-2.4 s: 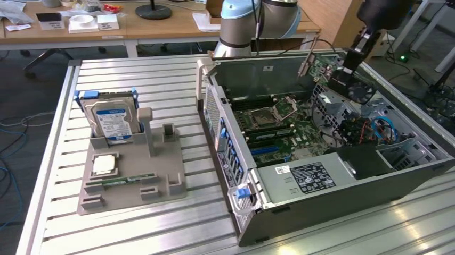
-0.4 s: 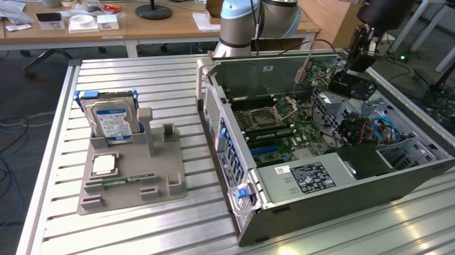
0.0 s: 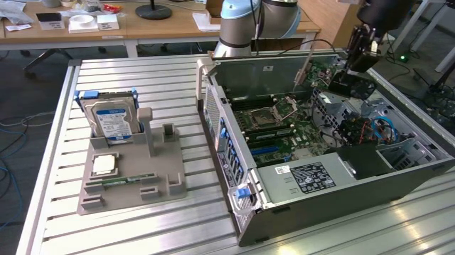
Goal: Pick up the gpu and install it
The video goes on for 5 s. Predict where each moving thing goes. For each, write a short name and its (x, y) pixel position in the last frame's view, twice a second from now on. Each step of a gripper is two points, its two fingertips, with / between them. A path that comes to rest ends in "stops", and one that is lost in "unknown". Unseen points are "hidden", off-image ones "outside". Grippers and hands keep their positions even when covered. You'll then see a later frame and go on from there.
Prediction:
graphics card with metal bracket: (336, 76) (335, 76) (335, 77) (334, 77) (334, 78) (333, 78) (333, 79) (332, 80) (331, 80) (329, 81) (325, 83)
gripper: (344, 77)/(345, 82) (344, 77)/(345, 82) (343, 77)/(345, 82) (343, 78)/(345, 82) (342, 78)/(346, 82) (342, 78)/(346, 82) (342, 78)/(346, 82) (342, 78)/(346, 82) (339, 78)/(344, 83) (336, 80)/(341, 85) (332, 82)/(337, 86)

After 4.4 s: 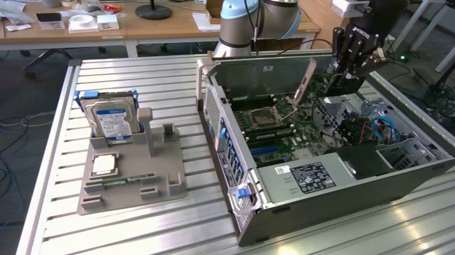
graphics card with metal bracket: (330, 81) (326, 83) (322, 85) (318, 87) (314, 89) (310, 91) (307, 92) (305, 94) (301, 95) (299, 97) (296, 99)
gripper: (337, 80)/(341, 84) (333, 81)/(337, 86) (329, 83)/(334, 87) (325, 86)/(329, 90) (320, 88)/(324, 92) (316, 90)/(320, 95) (314, 91)/(318, 96) (312, 92)/(316, 97) (309, 94)/(313, 99) (306, 96)/(309, 101) (303, 97)/(307, 102)

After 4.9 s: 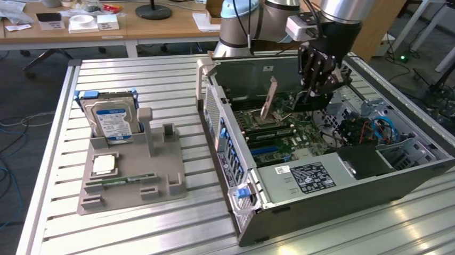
graphics card with metal bracket: (296, 98) (295, 100) (293, 102) (291, 104) (289, 105) (287, 108) (285, 112) (283, 115) stops
gripper: (304, 97)/(307, 102) (301, 99)/(305, 104) (301, 99)/(305, 104) (298, 100)/(302, 105) (296, 103)/(300, 107) (295, 106)/(298, 111) (293, 109)/(296, 114) (290, 114)/(293, 119) stops

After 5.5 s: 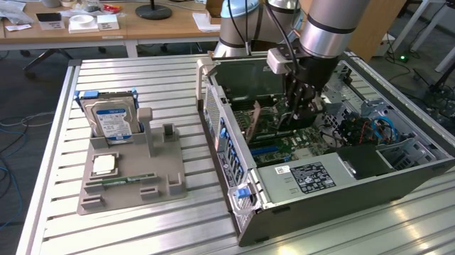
graphics card with metal bracket: (281, 120) (280, 121) (280, 122) (279, 123) (278, 123) (277, 125) (276, 126) (276, 126) stops
gripper: (289, 118)/(292, 123) (287, 118)/(291, 123) (287, 118)/(290, 124) (286, 120)/(289, 125) (285, 120)/(288, 125) (283, 122)/(286, 127) (283, 122)/(286, 128) (282, 123)/(285, 128) stops

